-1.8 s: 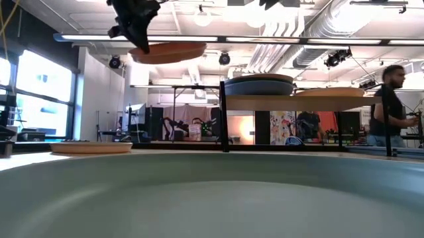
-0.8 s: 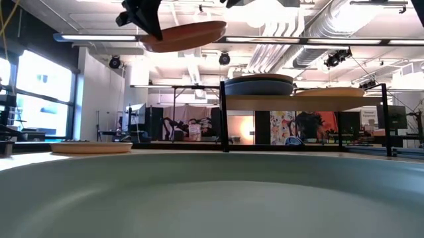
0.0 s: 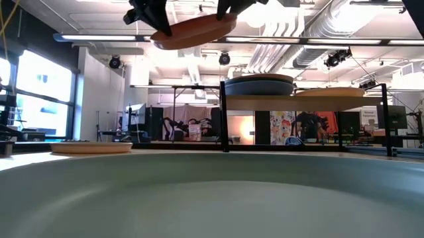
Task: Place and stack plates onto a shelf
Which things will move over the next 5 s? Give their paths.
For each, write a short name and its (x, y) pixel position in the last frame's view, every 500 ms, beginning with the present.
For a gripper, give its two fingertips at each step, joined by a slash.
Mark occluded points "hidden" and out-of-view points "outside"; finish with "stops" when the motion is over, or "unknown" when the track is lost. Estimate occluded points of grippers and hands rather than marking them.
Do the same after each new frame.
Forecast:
orange plate: (193, 32) (196, 32) (199, 32) (220, 36) (244, 41) (269, 45) (286, 51) (294, 50) (309, 46) (324, 44) (334, 54)
robot's left gripper: (170, 37)/(170, 37) (173, 34)/(173, 34) (174, 34)/(175, 32) (173, 36)/(177, 30) (179, 25)/(183, 19) (175, 32)/(180, 28) (172, 37)/(177, 33) stops
robot's right gripper: (220, 20)/(227, 24) (226, 25)/(226, 25) (227, 25)/(227, 25) (232, 28)/(232, 28) (252, 25)/(252, 25) (282, 29)/(282, 29) (312, 50)/(312, 50) (319, 50)/(319, 50) (323, 45)/(323, 45) (355, 39)/(355, 39) (369, 41)/(369, 41)

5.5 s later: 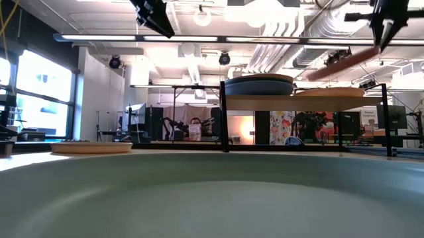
orange plate: (343, 64) (343, 72) (329, 80) (323, 83) (321, 84) (325, 89) stops
robot's left gripper: (172, 38)/(174, 36) (167, 42)/(169, 41) (164, 45)/(166, 44) (161, 46)/(163, 46) (161, 47)/(163, 47) (161, 47)/(163, 47) (161, 47)/(163, 47) (161, 47)/(163, 46) (160, 47)/(163, 47) (145, 56)/(148, 55) (123, 58)/(126, 56)
robot's right gripper: (377, 52)/(377, 52) (377, 63)/(377, 63) (361, 71)/(361, 71) (351, 79)/(351, 79) (351, 80)/(351, 80) (347, 80)/(357, 80) (347, 81)/(359, 81) (352, 84)/(365, 83) (349, 80)/(361, 79) (324, 62)/(334, 66) (308, 45)/(317, 53)

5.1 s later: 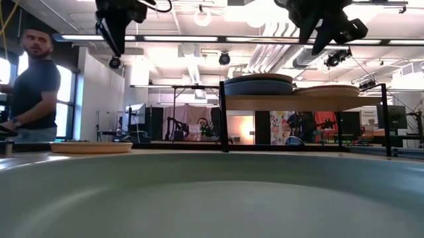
pale green plate: (219, 197) (219, 197) (219, 197) (219, 197) (220, 197) (238, 188) (306, 146) (303, 65) (304, 35) (319, 50) (333, 65)
robot's left gripper: (120, 57)/(123, 55) (117, 54)/(118, 51) (117, 53)/(118, 50) (124, 53)/(125, 49) (128, 52)/(129, 49) (130, 52)/(132, 48) (130, 52)/(131, 49) (130, 52)/(132, 49) (130, 52)/(132, 49) (137, 51)/(137, 48) (137, 51)/(137, 48)
robot's right gripper: (304, 46)/(313, 54) (298, 52)/(308, 68) (316, 110)/(325, 123) (328, 163)/(337, 171) (327, 172)/(331, 175) (332, 160)/(333, 160) (328, 101)/(328, 101) (323, 44)/(323, 44) (340, 20)/(340, 20) (374, 27)/(374, 27) (369, 58)/(369, 58)

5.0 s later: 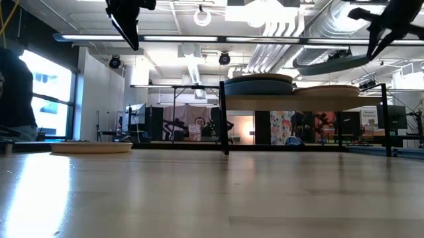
pale green plate: (333, 65) (326, 77) (322, 85) (322, 84) (324, 84) (325, 82) (325, 84) (325, 87) stops
robot's left gripper: (137, 51)/(137, 48) (137, 51)/(137, 48) (137, 51)/(137, 48) (137, 51)/(137, 48) (137, 51)/(137, 48) (137, 51)/(137, 48) (137, 51)/(137, 48) (137, 51)/(137, 48) (137, 51)/(137, 48) (130, 60)/(130, 59) (103, 107)/(104, 108)
robot's right gripper: (369, 58)/(369, 58) (357, 73)/(357, 73) (351, 80)/(351, 80) (350, 80)/(350, 80) (350, 80)/(350, 80) (345, 78)/(352, 81) (342, 72)/(350, 75) (342, 75)/(350, 77) (346, 83)/(354, 84) (326, 74)/(334, 78) (296, 43)/(302, 50)

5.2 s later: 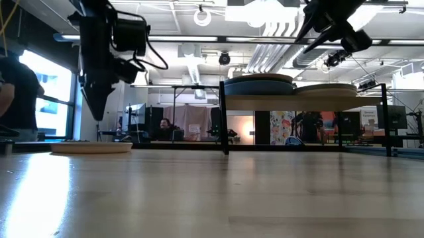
beige plate: (91, 147) (91, 137) (91, 126) (91, 124) (94, 147) (94, 147) (94, 147) (98, 134) (113, 107) (143, 58) (164, 22)
robot's left gripper: (99, 118)/(100, 119) (92, 135)/(93, 137) (92, 145)/(94, 147) (87, 151)/(89, 153) (104, 136)/(106, 138) (103, 144)/(105, 146) (99, 152)/(99, 155) (92, 143)/(92, 144) (89, 114)/(89, 114) (130, 50)/(130, 50) (137, 23)/(137, 23)
robot's right gripper: (296, 45)/(302, 52) (294, 52)/(301, 59) (292, 50)/(299, 57) (292, 50)/(299, 57) (292, 50)/(299, 58) (292, 50)/(299, 58) (292, 50)/(299, 58) (288, 45)/(294, 52) (263, 3)/(267, 14) outside outside

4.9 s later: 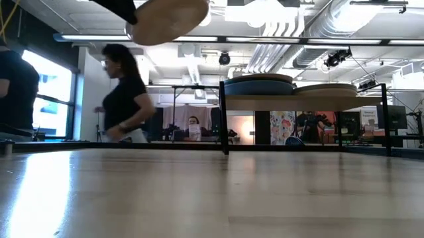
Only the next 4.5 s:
beige plate: (167, 19) (156, 34) (158, 47) (163, 49) (168, 42) (173, 35) (174, 36) (189, 43) (238, 36) (283, 36)
robot's left gripper: (139, 23)/(138, 23) (123, 35)/(123, 35) (122, 52)/(122, 52) (130, 54)/(130, 54) (142, 48)/(142, 48) (145, 46)/(144, 47) (145, 51)/(140, 53) (150, 41)/(146, 46) (144, 21)/(143, 26) (139, 17)/(139, 20)
robot's right gripper: outside outside (202, 16)/(209, 22) (206, 34)/(213, 39) (206, 34)/(213, 39) (209, 36)/(210, 37) (210, 37)/(210, 37) (225, 42)/(225, 42) (268, 36)/(268, 36) (314, 32)/(314, 32)

